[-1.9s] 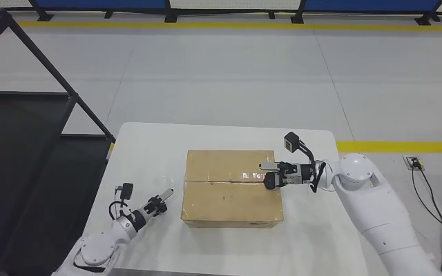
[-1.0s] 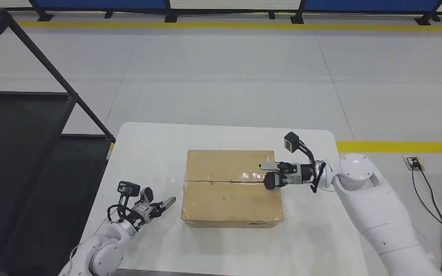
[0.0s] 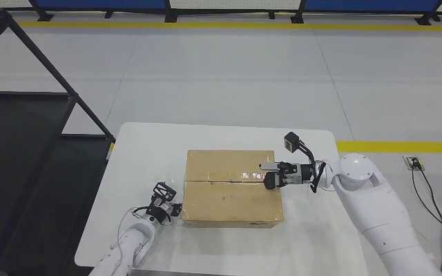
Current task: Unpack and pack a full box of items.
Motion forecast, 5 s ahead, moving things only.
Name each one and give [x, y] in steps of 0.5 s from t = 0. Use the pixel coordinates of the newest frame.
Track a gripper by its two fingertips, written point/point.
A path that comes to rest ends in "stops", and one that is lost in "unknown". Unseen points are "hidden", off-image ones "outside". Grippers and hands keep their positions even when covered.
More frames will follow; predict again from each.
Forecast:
left gripper: [186, 203]/[163, 185] [179, 194]/[151, 183] [171, 185]/[139, 181] [175, 192]/[144, 183] [185, 204]/[159, 185] [188, 197]/[163, 179] [183, 186]/[155, 175] [171, 174]/[137, 172] [160, 169]/[123, 172] [153, 166]/[113, 172] [153, 161]/[111, 166]

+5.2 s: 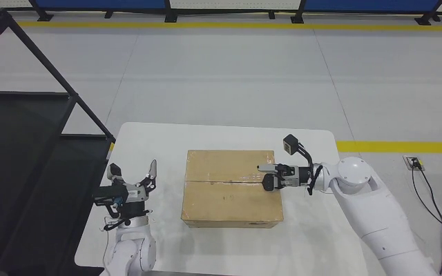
left gripper: [155, 159]/[113, 164] [160, 155]/[116, 159] [168, 153]/[124, 155] [181, 153]/[136, 150] [193, 153]/[148, 145] [208, 155]/[165, 142] [220, 158]/[179, 142] [231, 160]/[194, 141] [241, 160]/[208, 139] [249, 161]/[218, 139] [255, 163]/[227, 139]
right gripper: [258, 167]/[263, 182] [256, 168]/[262, 183] [257, 168]/[262, 183] [257, 168]/[262, 183] [257, 168]/[262, 183] [258, 168]/[263, 183] [262, 166]/[267, 181] [269, 164]/[272, 181] [280, 164]/[280, 181] [288, 166]/[286, 182] [292, 166]/[289, 183]

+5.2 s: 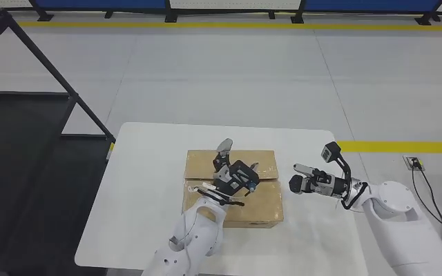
left gripper: [258, 164]/[231, 139] [263, 164]/[237, 140] [267, 165]/[244, 140] [239, 162]/[208, 139] [189, 156]/[143, 138] [160, 161]/[111, 148] [144, 173]/[99, 164] [132, 182]/[89, 175] [128, 185]/[87, 180] [131, 190]/[94, 184] [133, 193]/[99, 186]
right gripper: [294, 166]/[290, 183] [298, 167]/[293, 185] [301, 168]/[295, 186] [303, 167]/[296, 184] [303, 163]/[295, 179] [292, 162]/[287, 178] [273, 163]/[275, 179] [257, 164]/[263, 181] [239, 167]/[248, 182] [216, 168]/[229, 183] [193, 167]/[208, 182]

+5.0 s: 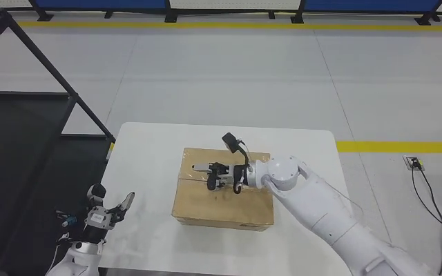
brown cardboard box: [224, 189] [223, 189] [222, 189] [220, 189] [230, 188] [237, 188] stops
left gripper: [133, 193]/[99, 186] [146, 191]/[114, 182] [159, 189]/[129, 178] [172, 187]/[144, 174] [181, 189]/[154, 174] [186, 189]/[154, 174] [146, 185]/[111, 181] [143, 186]/[110, 182] [145, 185]/[111, 180] [150, 183]/[117, 177] [156, 181]/[123, 174]
right gripper: [193, 167]/[208, 182] [214, 168]/[227, 184] [236, 169]/[246, 185] [258, 170]/[264, 186] [280, 159]/[280, 179] [263, 159]/[264, 172] [227, 176]/[229, 180] [196, 181]/[198, 183] [199, 183]/[200, 185] [215, 181]/[217, 183] [243, 178]/[245, 180]

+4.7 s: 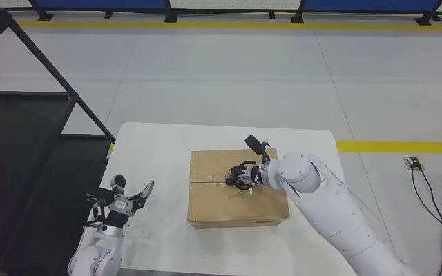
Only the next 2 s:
right gripper: [225, 179]/[227, 181] [254, 178]/[255, 180] [278, 177]/[278, 180] [284, 179]/[284, 182] [289, 177]/[289, 180]

